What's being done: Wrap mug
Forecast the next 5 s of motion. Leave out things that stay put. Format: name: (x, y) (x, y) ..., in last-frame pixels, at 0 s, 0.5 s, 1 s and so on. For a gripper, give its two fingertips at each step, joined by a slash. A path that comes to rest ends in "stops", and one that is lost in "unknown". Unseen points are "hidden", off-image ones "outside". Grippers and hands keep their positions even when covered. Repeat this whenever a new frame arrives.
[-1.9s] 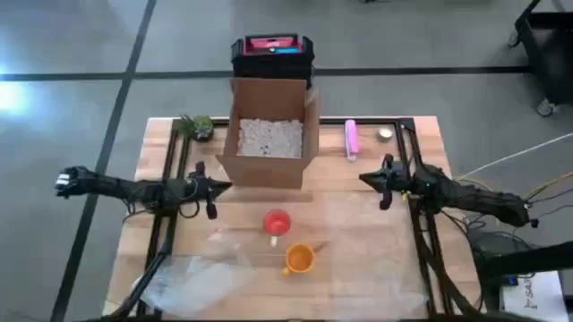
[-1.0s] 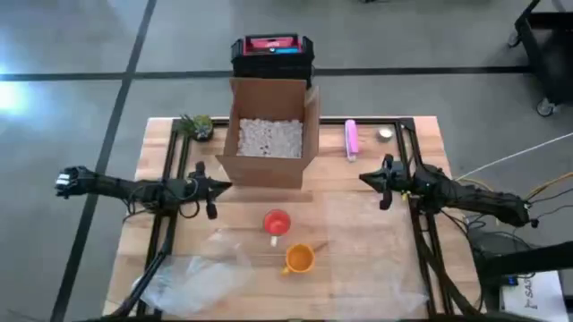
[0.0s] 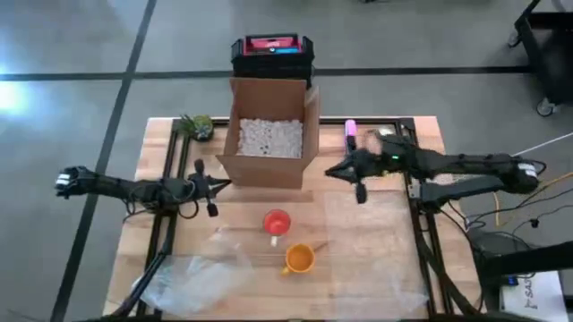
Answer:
red mug: (277, 225) (277, 225) (277, 225) (277, 225) (277, 225) hidden hidden hidden hidden (371, 237) (362, 218)
right gripper: (324, 172)/(324, 174) (296, 194)/(301, 202) (278, 210)/(288, 221) (278, 216)/(288, 226) (278, 222)/(288, 232) (281, 222)/(288, 230) (284, 221)/(288, 226) (299, 224)/(302, 227) (334, 234)/(337, 237) (369, 243)/(372, 247) (359, 225)/(361, 229)

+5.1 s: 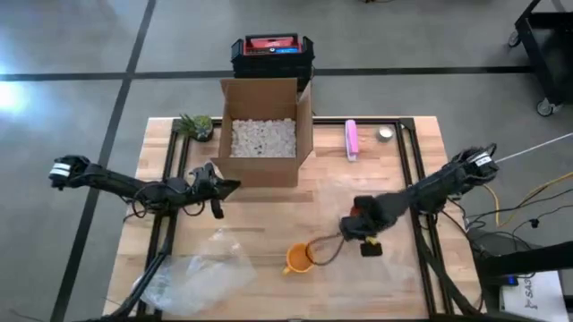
red mug: (360, 215) hidden (356, 203) stops
clear bubble wrap sheet: (367, 243) (364, 232) (364, 232) (364, 232) (364, 232) (364, 234) (366, 237) (367, 240) stops
right gripper: (357, 222)/(359, 225) (355, 208)/(355, 212) (351, 206)/(354, 215) (356, 212)/(360, 220) (361, 218)/(367, 226) (368, 231)/(374, 238) (376, 248)/(382, 254) (385, 264)/(390, 270) (378, 247)/(381, 254) (367, 222)/(368, 231) (362, 211)/(362, 220)

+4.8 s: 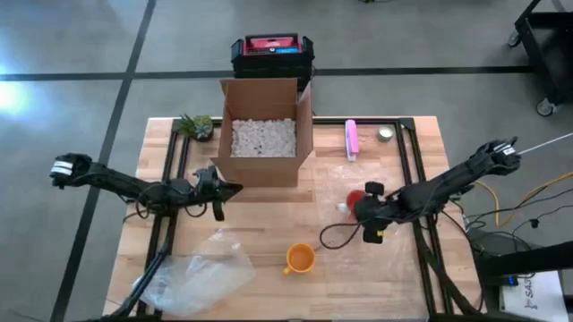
red mug: (356, 203) (362, 212) (368, 220) (369, 222) (369, 222) (369, 222) (369, 223) (368, 225) (368, 225) hidden hidden
clear bubble wrap sheet: (369, 241) (370, 243) (371, 244) (372, 244) (372, 244) (371, 243) (371, 236) (370, 229) (369, 219) stops
left gripper: (244, 186)/(244, 188) (244, 186)/(244, 188) (244, 186)/(244, 188) (244, 186)/(244, 188) (244, 187)/(244, 188) (244, 187)/(244, 189) (244, 187)/(244, 189) (244, 187)/(244, 189) (244, 187)/(244, 189) (249, 196)/(249, 198) (252, 206)/(252, 208)
right gripper: (360, 207)/(361, 217) (364, 216)/(365, 224) (368, 225)/(369, 231) (370, 250)/(372, 257) (371, 280)/(374, 287) (371, 301)/(376, 308) (370, 287)/(374, 292) (369, 273)/(372, 277) (369, 248)/(372, 250) (371, 233)/(374, 235) (372, 225)/(375, 228)

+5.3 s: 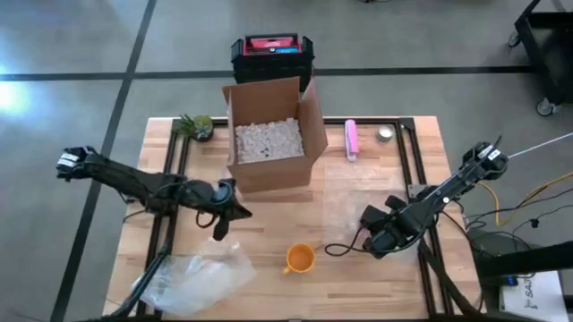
clear bubble wrap sheet: (370, 216) (370, 216) (370, 216) (370, 216) (368, 216) (365, 216) (364, 216) (364, 216) (364, 216) (363, 216) (359, 220)
left gripper: (252, 214)/(252, 216) (286, 230)/(285, 232) (319, 228)/(319, 231) (353, 226)/(352, 230) (350, 223)/(349, 230) (336, 221)/(334, 228) (337, 217)/(335, 225) (342, 215)/(341, 226) (346, 215)/(345, 231) (344, 219)/(343, 230) (327, 224)/(327, 227)
right gripper: (371, 227)/(374, 230) (370, 228)/(373, 231) (369, 228)/(372, 231) (368, 228)/(371, 231) (365, 227)/(367, 231) (360, 224)/(361, 227) (359, 223)/(360, 226) (359, 223)/(360, 226) (358, 223)/(359, 226) (355, 222)/(356, 226) (345, 223)/(345, 228)

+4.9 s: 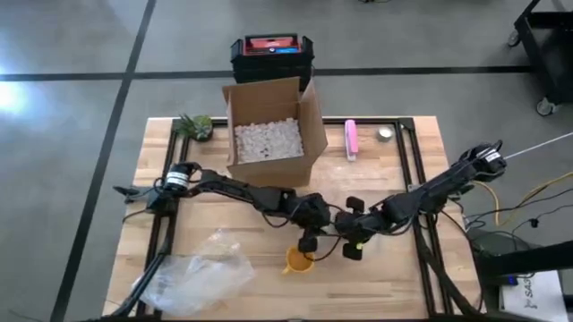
left gripper: (329, 224)/(328, 227) (326, 224)/(325, 227) (335, 225)/(334, 227) (341, 225)/(340, 228) stops

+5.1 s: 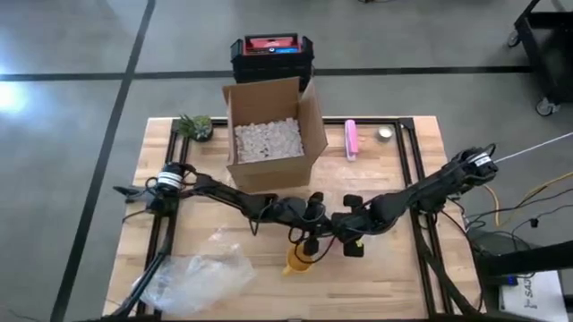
left gripper: (338, 228)/(338, 231) (341, 229)/(340, 232) (341, 228)/(340, 231) (342, 226)/(342, 229) (347, 225)/(346, 227) (354, 229)/(353, 232) stops
right gripper: (340, 223)/(340, 230) (338, 225)/(338, 230) (340, 222)/(340, 229) (345, 221)/(345, 230) (351, 223)/(352, 232) (352, 223)/(353, 232) (351, 221)/(351, 230) (350, 220)/(349, 228) (353, 222)/(353, 229) (359, 224)/(358, 232) (353, 224)/(352, 231)

